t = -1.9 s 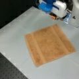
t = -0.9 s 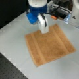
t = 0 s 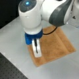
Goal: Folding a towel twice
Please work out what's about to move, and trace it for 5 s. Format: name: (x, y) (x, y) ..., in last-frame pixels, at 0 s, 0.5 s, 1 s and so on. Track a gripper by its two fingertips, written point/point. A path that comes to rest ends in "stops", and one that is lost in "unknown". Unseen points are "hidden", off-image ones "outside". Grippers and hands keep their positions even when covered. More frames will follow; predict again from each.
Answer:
gripper: (37, 42)/(38, 52) (35, 48)/(35, 59) (34, 55)/(32, 66) (36, 56)/(34, 67) (37, 56)/(35, 67) (36, 57)/(33, 67) (37, 59)/(34, 70) (37, 59)/(35, 69) (40, 58)/(38, 69) (39, 58)/(37, 69) (39, 58)/(37, 69)

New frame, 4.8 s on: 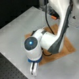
tan towel: (49, 45) (49, 45) (49, 45) (49, 45) (49, 44) (49, 44) (50, 44) (51, 43) (53, 42) (54, 41) (56, 41)
gripper: (39, 58)/(37, 69) (39, 59)/(36, 69) (38, 60)/(37, 67) (38, 61)/(37, 63) (38, 61)/(37, 62) (38, 58)/(38, 59) (39, 58)/(39, 59) (43, 57)/(43, 58) (51, 51)/(51, 52) (55, 47)/(54, 48) (56, 48)/(55, 49)

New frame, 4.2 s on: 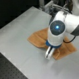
tan towel: (53, 41) (55, 41) (56, 41) (58, 41) (59, 41) (59, 41) (60, 41) stops
gripper: (54, 48)/(53, 49) (55, 47)/(54, 48) (58, 49)/(57, 50) (63, 49)/(62, 50) (64, 47)/(64, 48) (68, 47)/(67, 47) (71, 46)/(71, 47) (71, 46)/(70, 47) (70, 44)/(67, 49) (72, 43)/(68, 50) (77, 40)/(72, 48)

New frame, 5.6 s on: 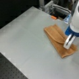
gripper: (75, 37)/(69, 45) (62, 41)/(58, 50) (57, 47)/(54, 58) (58, 49)/(55, 60) (58, 51)/(55, 62) (60, 51)/(57, 62) (61, 50)/(58, 60) (61, 51)/(58, 61) (62, 53)/(59, 62) (64, 53)/(61, 63) (64, 53)/(61, 63)

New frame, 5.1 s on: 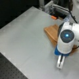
tan towel: (60, 41) (61, 41) (61, 41) (60, 41) (60, 40) (59, 38) (57, 36) (56, 35) (55, 33) (54, 31) (53, 31)
gripper: (64, 53)/(61, 63) (62, 56)/(62, 59) (62, 56)/(62, 57) (61, 54)/(60, 55) (61, 49)/(61, 50) (60, 40)/(60, 41) (56, 35)/(57, 36) (52, 32)/(53, 33) (49, 28)/(50, 28) (49, 26)/(49, 27) (46, 26)/(46, 26)

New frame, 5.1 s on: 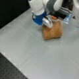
gripper: (46, 26)/(46, 26) (45, 25)/(45, 26) (46, 27)/(46, 27) (46, 27)/(46, 28) (46, 28)/(46, 28) (45, 26)/(48, 29) (44, 25)/(49, 30) (44, 24)/(49, 29) (45, 22)/(50, 27) (45, 20)/(51, 25) (45, 17)/(51, 22)

